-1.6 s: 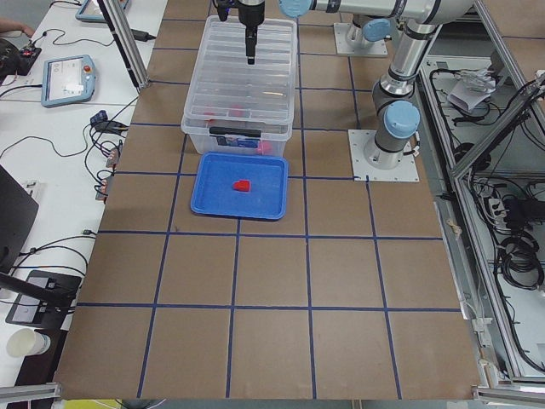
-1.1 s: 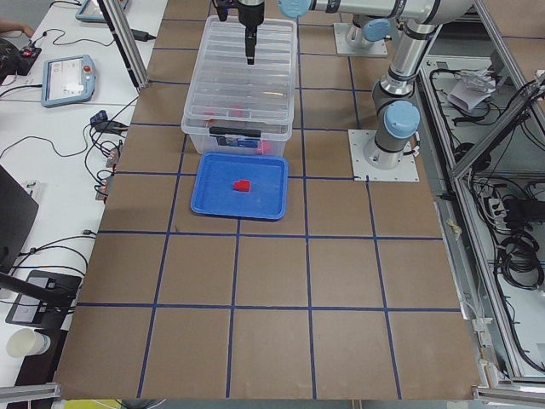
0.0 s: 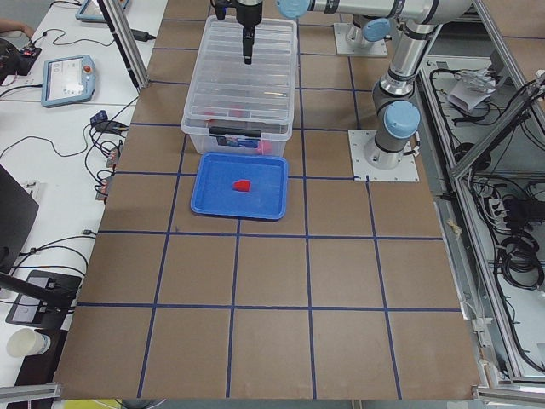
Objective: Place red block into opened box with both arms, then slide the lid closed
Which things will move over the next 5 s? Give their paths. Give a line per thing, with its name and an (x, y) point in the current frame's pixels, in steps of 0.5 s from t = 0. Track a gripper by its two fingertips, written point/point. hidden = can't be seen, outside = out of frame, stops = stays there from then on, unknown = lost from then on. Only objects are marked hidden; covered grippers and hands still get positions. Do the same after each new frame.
red block: (242, 186) (242, 186) (242, 186) (242, 186) (242, 186) (242, 186) (242, 186) (242, 186) (242, 186) (240, 174) (238, 158)
clear ribbed plastic lid: (244, 68) (245, 59) (246, 49) (248, 39) (249, 32) stops
robot's left gripper: (248, 64)/(249, 47) (251, 68)/(251, 51) (252, 106)/(252, 87) (251, 163)/(255, 141) (244, 193)/(250, 171) (246, 199)/(249, 177) (244, 194)/(247, 173) (241, 196)/(245, 176) (243, 196)/(245, 179) (244, 192)/(245, 184) (240, 174)/(241, 166)
robot's right gripper: (244, 20)/(247, 8) (247, 23)/(248, 10) (246, 11)/outside (246, 2)/outside outside outside outside outside outside stops

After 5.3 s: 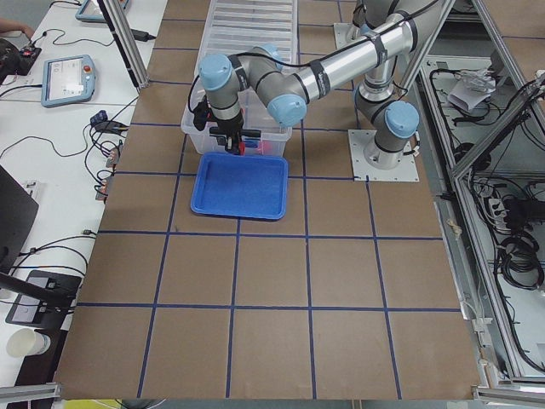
red block: (237, 147) (237, 136) (237, 124) (238, 112) (238, 116) (238, 125) hidden hidden hidden hidden hidden
robot's left gripper: (238, 148)/(240, 140) (241, 112)/(242, 104) (237, 115)/(238, 108) (238, 117)/(238, 111) (239, 125)/(240, 118) (241, 134)/(242, 127) (239, 133)/(240, 127) (236, 134)/(238, 118) (234, 117)/(236, 100) (238, 78)/(241, 60) (245, 72)/(248, 54)

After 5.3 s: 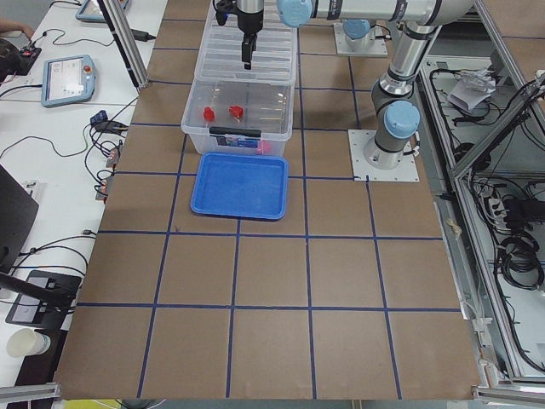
clear ribbed plastic lid: (249, 32) (248, 41) (247, 51) (246, 61) (246, 65) stops
robot's left gripper: (248, 70)/(252, 52) (254, 69)/(258, 52) (268, 68)/(269, 51) (267, 68)/(268, 51) (265, 72)/(266, 55) (264, 76)/(265, 58) (257, 77)/(258, 60) (248, 76)/(249, 59) stops
robot's right gripper: outside outside (258, 9)/outside (259, 17)/(257, 6) (258, 21)/(256, 10) (254, 6)/outside outside stops

